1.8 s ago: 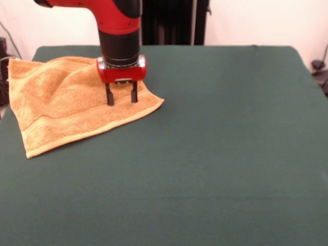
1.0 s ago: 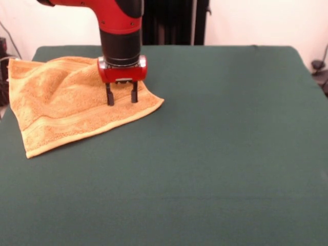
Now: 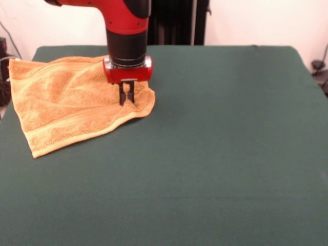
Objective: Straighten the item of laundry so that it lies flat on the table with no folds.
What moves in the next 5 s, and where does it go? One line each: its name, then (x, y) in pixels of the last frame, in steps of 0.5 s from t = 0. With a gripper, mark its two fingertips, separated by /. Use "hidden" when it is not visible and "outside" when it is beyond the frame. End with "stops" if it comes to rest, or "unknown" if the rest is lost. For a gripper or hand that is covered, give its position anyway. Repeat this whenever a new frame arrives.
gripper: (132, 104)/(130, 104) (131, 104)/(131, 104) (131, 104)/(131, 104) (131, 104)/(131, 104) (131, 104)/(131, 104) (131, 104)/(131, 104) (131, 104)/(131, 104) (131, 104)/(131, 104) (131, 104)/(131, 104) (131, 104)/(129, 103) (133, 104)/(116, 101)

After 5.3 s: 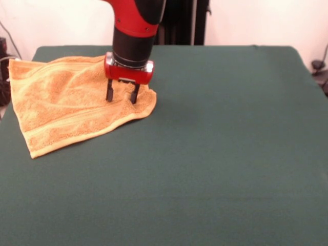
gripper: (133, 104)/(116, 101) (133, 104)/(116, 101) (133, 104)/(116, 101) (133, 104)/(116, 101) (132, 104)/(123, 103) (131, 104)/(131, 104) stops

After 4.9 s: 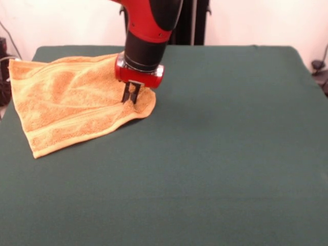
orange towel: (78, 98) (78, 98) (79, 98) (79, 98) (79, 98) (80, 98) (81, 99) (83, 101) (86, 102) (88, 103) (91, 104)
gripper: (131, 104)/(131, 104) (132, 104)/(132, 104) (133, 105)/(133, 105) (133, 106)/(133, 106) (133, 106)/(133, 106) (134, 107)/(134, 107) (135, 108)/(135, 108) (137, 113)/(137, 113) (139, 115)/(139, 115) (140, 116)/(140, 116) (143, 118)/(143, 118)

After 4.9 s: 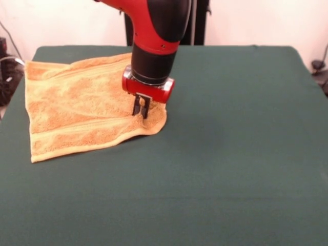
orange towel: (90, 104) (98, 106) (114, 113) (123, 117) (126, 118) (127, 119) (129, 119) (131, 120) (133, 122) (135, 123) (136, 124)
gripper: (142, 118)/(142, 118) (150, 121)/(150, 121) (171, 126)/(171, 126) (181, 128)/(181, 128) (183, 128)/(183, 128) (185, 128)/(185, 128) (185, 129)/(185, 129) (188, 129)/(188, 129) (190, 126)/(190, 126) (192, 121)/(192, 121) (192, 120)/(192, 120)

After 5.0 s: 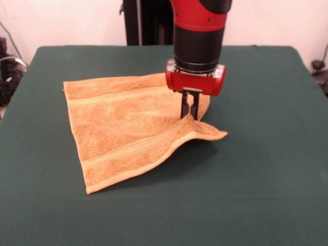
gripper: (192, 120)/(192, 120) (194, 124)/(194, 124) (191, 130)/(191, 130) (188, 137)/(188, 137) (189, 140)/(189, 140) stops

